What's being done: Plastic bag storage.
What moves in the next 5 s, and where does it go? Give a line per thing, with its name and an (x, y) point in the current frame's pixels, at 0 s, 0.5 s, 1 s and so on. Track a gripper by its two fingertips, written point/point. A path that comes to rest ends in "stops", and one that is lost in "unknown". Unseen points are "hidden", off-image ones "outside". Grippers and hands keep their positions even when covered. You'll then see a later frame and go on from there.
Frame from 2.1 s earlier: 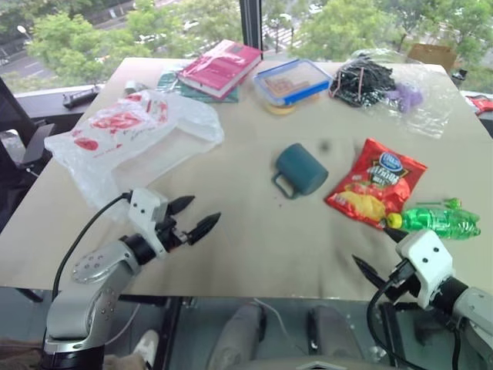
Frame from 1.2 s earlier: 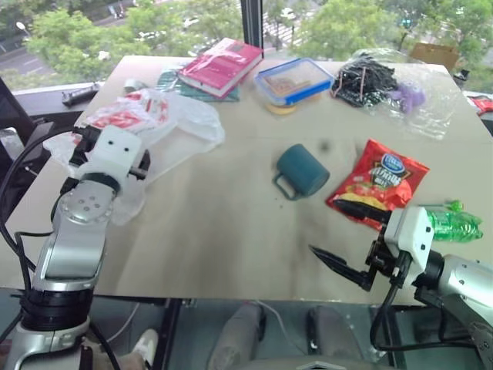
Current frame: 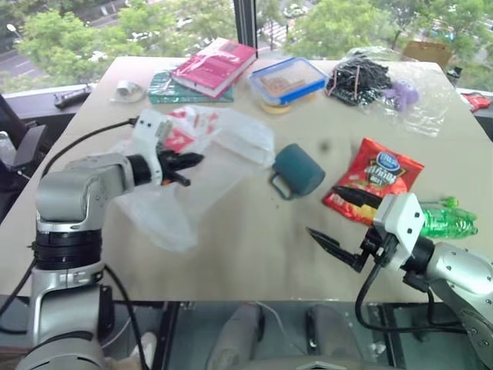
white plastic bag with red print: (186, 170) (189, 170) (183, 171) (183, 173) (185, 173) (185, 173) (187, 173) (198, 172) (214, 170) (227, 171) (230, 168)
teal mug: (297, 171) (294, 171) (294, 171) (300, 162) (295, 169) (299, 164) (273, 158) (258, 159) (261, 167) (248, 159) (240, 152)
red chip bag: (374, 183) (371, 181) (371, 181) (369, 181) (368, 180) (368, 180) (365, 179) stops
green plastic bottle: (434, 221) (431, 219) (431, 219) (430, 218) (430, 218) (430, 218) (426, 216) stops
green lollipop: (442, 202) (438, 200) (438, 200) hidden (436, 198) (436, 198) (432, 196) stops
left gripper: (202, 156)/(204, 157) (203, 145)/(206, 146) (196, 146)/(199, 147) (196, 148)/(199, 150) (199, 149)/(201, 150) (199, 149)/(201, 150) (207, 140)/(209, 142) (223, 135)/(225, 138) (240, 138)/(243, 139) (245, 143)/(248, 145) (245, 140)/(247, 143)
right gripper: (306, 227)/(332, 188) (298, 203)/(323, 170) (282, 176)/(299, 155) (297, 169)/(307, 151) (267, 207)/(274, 171) (273, 204)/(280, 179) (260, 182)/(262, 178) (250, 184)/(252, 181) (252, 192)/(255, 189) (237, 180)/(239, 175) (239, 168)/(245, 156)

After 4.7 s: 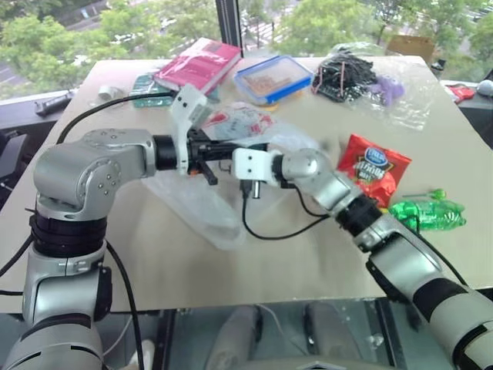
white plastic bag with red print: (230, 170) (230, 168) (231, 166) (238, 164) (242, 163) (242, 164) (243, 164) (244, 161) (241, 160) (234, 160) (222, 157)
teal mug: (243, 155) (238, 150) (233, 146) (235, 143) (241, 142) (243, 143) (242, 142) (239, 141) (236, 140) (233, 140) (232, 139)
red chip bag: (362, 179) (362, 178) (361, 178) (365, 179) (370, 180) (376, 178) (368, 133) (378, 112) (328, 129) (287, 138) (296, 132)
green plastic bottle: (424, 215) (423, 214) (422, 213) (426, 215) (427, 217) (424, 212) (423, 208) (422, 206) (419, 202) stops
left gripper: (243, 146)/(246, 148) (246, 137)/(248, 139) (249, 128)/(251, 130) (253, 126)/(256, 128) (256, 128)/(259, 130) (257, 129)/(259, 131) (256, 125)/(258, 128) (255, 119)/(257, 121) (254, 110)/(257, 112) (256, 114)/(259, 117) (243, 104)/(245, 106)
right gripper: (231, 171)/(233, 166) (244, 167)/(253, 149) (256, 162)/(273, 131) (303, 201)/(319, 165) (348, 220)/(360, 188) (359, 202)/(366, 189) (374, 143)/(378, 140) (387, 111)/(391, 109) (346, 123)/(349, 121) (316, 127)/(319, 124) (319, 125)/(322, 122)

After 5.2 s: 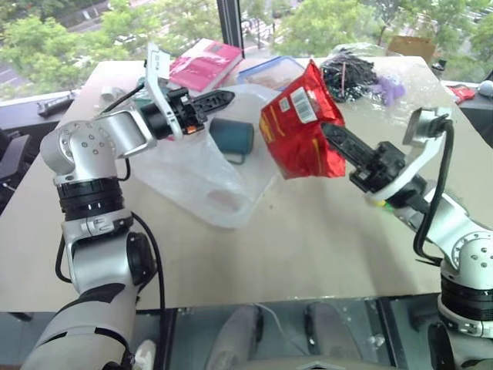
white plastic bag with red print: (216, 154) (228, 157) (229, 158) (230, 159) (234, 171) (234, 171) (234, 173) (231, 173) (229, 173) (224, 174) (232, 170)
teal mug: (231, 139) (231, 139) (230, 139) (228, 139) (235, 150) (235, 150) (234, 151) (231, 151) (228, 152) (226, 150) (232, 142)
red chip bag: (302, 127) (255, 140) (249, 140) (243, 140) (254, 156) (255, 157) (254, 159) (249, 162) (245, 167) (237, 176) (242, 175)
green plastic bottle: (418, 201) (418, 201) (417, 200) (416, 200) (411, 207) (411, 207) (406, 201) (363, 193) (285, 180) (230, 169) (237, 166)
left gripper: (233, 93)/(235, 96) (257, 93)/(259, 96) (253, 99)/(256, 101) (250, 104)/(253, 106) (260, 121)/(263, 123) (263, 123)/(266, 126) (262, 124)/(264, 126) (259, 123)/(261, 125) (259, 123)/(262, 125) (251, 123)/(253, 125) (253, 128)/(255, 130)
right gripper: (321, 126)/(324, 123) (256, 148)/(258, 144) (250, 157)/(253, 153) (243, 166)/(247, 161) (299, 175)/(322, 138) (410, 213)/(424, 189) (402, 211)/(414, 188) (357, 208)/(371, 184) (281, 192)/(295, 169) (228, 183)/(243, 157) (249, 187)/(271, 148)

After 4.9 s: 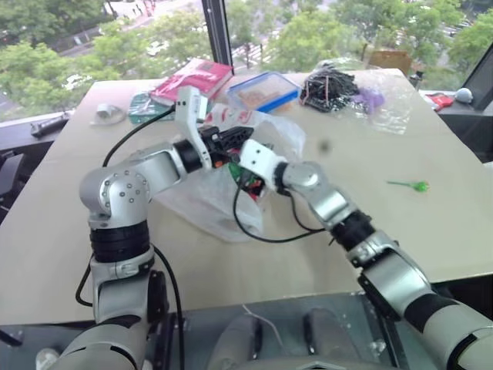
white plastic bag with red print: (230, 171) (240, 166) (241, 166) (241, 165) (241, 165) (248, 160) (245, 163) stops
teal mug: (230, 143) (241, 137) (239, 135) (240, 133) (240, 133) (250, 129) (245, 131) stops
red chip bag: (240, 176) (250, 174) (249, 173) (251, 173) (250, 173) (260, 169) (255, 171) stops
green plastic bottle: (236, 166) (241, 166) (240, 165) (242, 164) (241, 164) (251, 162) (247, 163) stops
green lollipop: (414, 186) hidden (432, 188) (430, 191) (416, 203) (433, 209) (429, 202) (415, 207) (391, 209) (381, 205) (374, 199)
left gripper: (252, 128)/(254, 130) (257, 129)/(260, 131) (260, 130)/(262, 133) (259, 131)/(261, 133) (259, 131)/(261, 133) (257, 127)/(260, 129) (261, 128)/(263, 130) stops
right gripper: (235, 187)/(258, 148) (307, 187)/(321, 148) (412, 201)/(425, 180) (418, 190)/(422, 186) (401, 194)/(404, 191) (366, 185)/(374, 171) (412, 195)/(417, 188) (407, 194)/(411, 191) (390, 206)/(410, 192) (370, 207)/(397, 198) (357, 200)/(379, 198)

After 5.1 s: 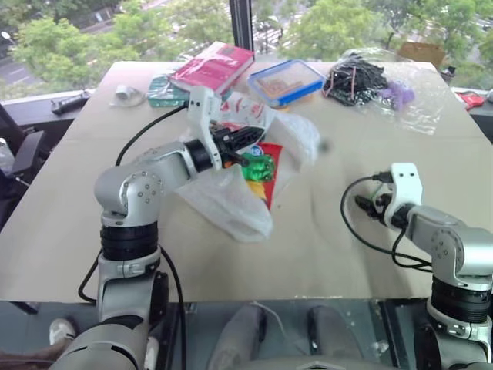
white plastic bag with red print: (245, 163) (243, 164) (242, 165) (235, 166) (233, 165) (231, 164) (235, 165) (236, 164) (233, 162) (230, 156) (234, 136)
teal mug: (244, 131) (241, 132) (241, 132) (236, 133) (235, 133) (234, 133) (234, 133) hidden hidden hidden hidden
red chip bag: (254, 171) (251, 171) (251, 173) (244, 174) (245, 173) (245, 171) (245, 174) (249, 174) (254, 172) (256, 158) (254, 146)
green plastic bottle: (246, 163) (244, 164) (243, 164) (237, 166) (237, 165) (237, 165) (237, 166) (241, 165) (247, 163) (252, 160) (244, 153)
green lollipop: (372, 197) (365, 197) (286, 182) hidden hidden hidden hidden hidden hidden hidden hidden
left gripper: (262, 128)/(264, 130) (262, 129)/(264, 131) (260, 129)/(262, 132) (248, 129)/(250, 131) (250, 125)/(252, 127) (252, 121)/(255, 123) (251, 127)/(262, 131) (242, 163)/(250, 173) (240, 228)/(251, 242) (278, 218)/(288, 227) (306, 195)/(309, 197)
right gripper: (354, 198)/(375, 198) (355, 203)/(365, 199) (280, 197)/(288, 188) (223, 154)/(228, 146) (252, 151)/(268, 143) (282, 147)/(307, 139) (307, 136)/(316, 135) (322, 136)/(326, 135) (314, 135)/(319, 135) (299, 136)/(303, 135) (314, 110)/(318, 109)

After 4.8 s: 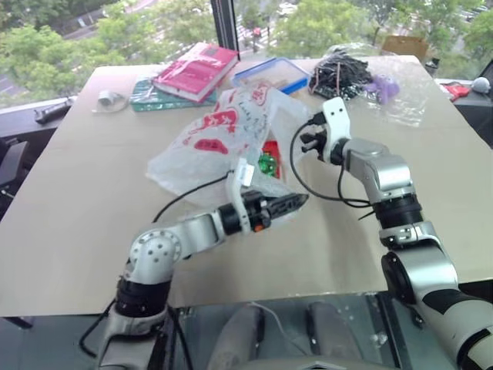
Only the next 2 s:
white plastic bag with red print: (229, 154) (242, 108) (280, 70) (323, 88) (320, 145)
red chip bag: (254, 158) (254, 127) (287, 102) (328, 116) (317, 150)
green plastic bottle: (250, 160) (234, 144) (254, 126) (303, 123) hidden
left gripper: (306, 195)/(309, 197) outside outside outside (253, 115)/(256, 117)
right gripper: (300, 138)/(305, 137) (333, 69)/(338, 66) (353, 27)/(357, 24) outside (381, 166)/(394, 154)

